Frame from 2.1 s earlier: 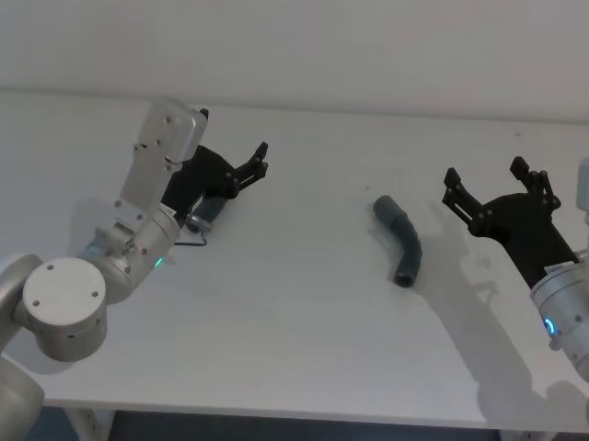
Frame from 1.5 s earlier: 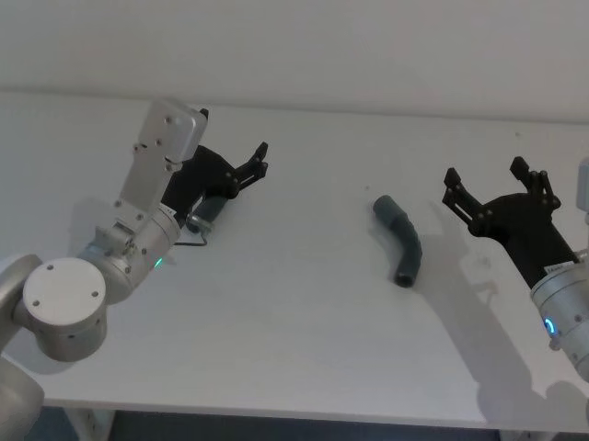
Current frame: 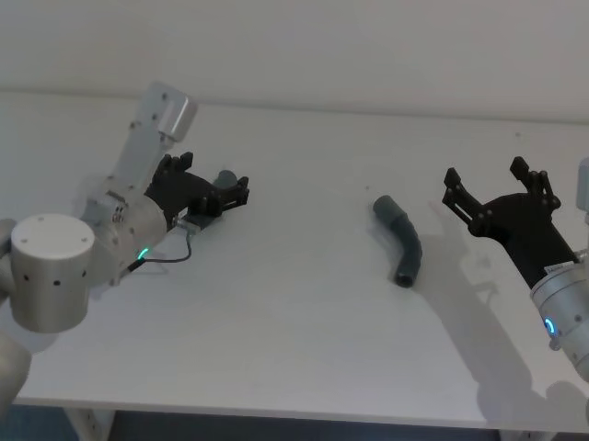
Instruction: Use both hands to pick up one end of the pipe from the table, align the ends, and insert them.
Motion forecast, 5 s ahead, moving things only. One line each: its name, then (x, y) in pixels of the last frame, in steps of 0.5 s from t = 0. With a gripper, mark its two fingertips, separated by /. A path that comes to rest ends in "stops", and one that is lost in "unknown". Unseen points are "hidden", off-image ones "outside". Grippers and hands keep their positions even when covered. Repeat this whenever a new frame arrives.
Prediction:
robot's left gripper: (192, 157)/(244, 183) (197, 166)/(248, 189) (194, 174)/(245, 196) (196, 173)/(245, 196) (198, 179)/(245, 202) (196, 182)/(242, 206) (198, 184)/(238, 206) (199, 186)/(236, 205) (201, 187)/(233, 204) (203, 189)/(231, 203) (205, 190)/(228, 202)
robot's right gripper: (450, 171)/(514, 158) (450, 171)/(514, 158) (450, 171)/(514, 158) (450, 171)/(514, 158) (450, 171)/(514, 158) (450, 171)/(514, 158) (450, 171)/(514, 158) (450, 171)/(514, 158) (450, 172)/(514, 159) (417, 176)/(480, 159) (377, 195)/(436, 176)

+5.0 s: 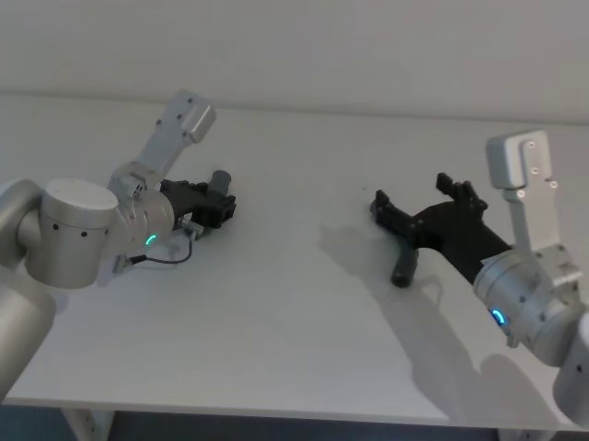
gray pipe with white connector: (213, 198) (213, 198) (214, 198) (214, 198) (214, 198) (214, 198) (214, 198) (214, 198) (214, 198) (218, 188) (224, 171)
curved gray pipe with socket: (401, 241) (401, 241) (401, 241) (401, 241) (401, 241) (401, 241) (401, 241) (398, 242) (396, 243) (400, 236) (408, 226)
robot's left gripper: (205, 190)/(228, 202) (207, 191)/(226, 201) (208, 191)/(225, 201) (208, 191)/(225, 201) (208, 191)/(225, 201) (208, 191)/(225, 201) (208, 191)/(225, 201) (208, 191)/(225, 201) (208, 191)/(225, 201) (212, 186)/(229, 196) (215, 158)/(231, 172)
robot's right gripper: (377, 195)/(436, 176) (369, 204)/(427, 187) (370, 216)/(427, 200) (371, 226)/(426, 209) (372, 233)/(426, 217) (370, 239)/(424, 222) (375, 239)/(416, 226) (387, 236)/(404, 231) (391, 236)/(401, 232) (392, 221)/(401, 218) (400, 208)/(409, 202)

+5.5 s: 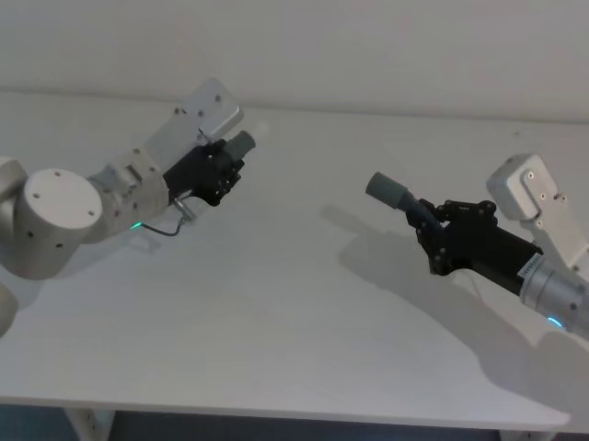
gray pipe with white connector: (229, 154) (245, 173) (260, 189) (275, 203) (286, 212) (291, 213) (295, 213) (296, 211) stops
curved gray pipe with socket: (415, 215) (415, 214) (413, 219) (408, 229) (407, 235) (408, 233) (410, 232) (414, 231) stops
robot's left gripper: (226, 146)/(240, 164) (246, 162)/(256, 182) (265, 185)/(271, 206) (283, 200)/(285, 223) (292, 205)/(292, 228) (297, 205)/(296, 228) (300, 204)/(300, 227) (300, 202)/(300, 225) (299, 201)/(299, 223) (300, 201)/(300, 223) (303, 198)/(304, 220)
robot's right gripper: (410, 214)/(417, 206) (411, 214)/(418, 204) (404, 223)/(410, 212) (398, 234)/(404, 223) (395, 236)/(401, 225) (397, 236)/(402, 225) (401, 234)/(407, 223) (404, 233)/(410, 223) (404, 233)/(410, 223) (405, 230)/(411, 220) (406, 236)/(412, 226)

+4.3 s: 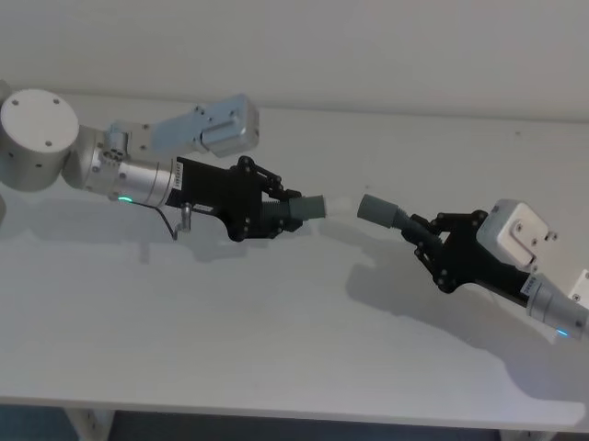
gray pipe with white connector: (294, 209) (297, 208) (299, 205) (302, 205) (303, 204) (304, 200) (303, 200) (303, 202) stops
robot's left gripper: (299, 201)/(300, 223) (302, 199)/(302, 222) (305, 196)/(305, 218) (307, 196)/(307, 219) (308, 194)/(308, 216) (308, 190)/(309, 212) (306, 192)/(307, 214) (307, 194)/(307, 216) (306, 196)/(306, 218) stops

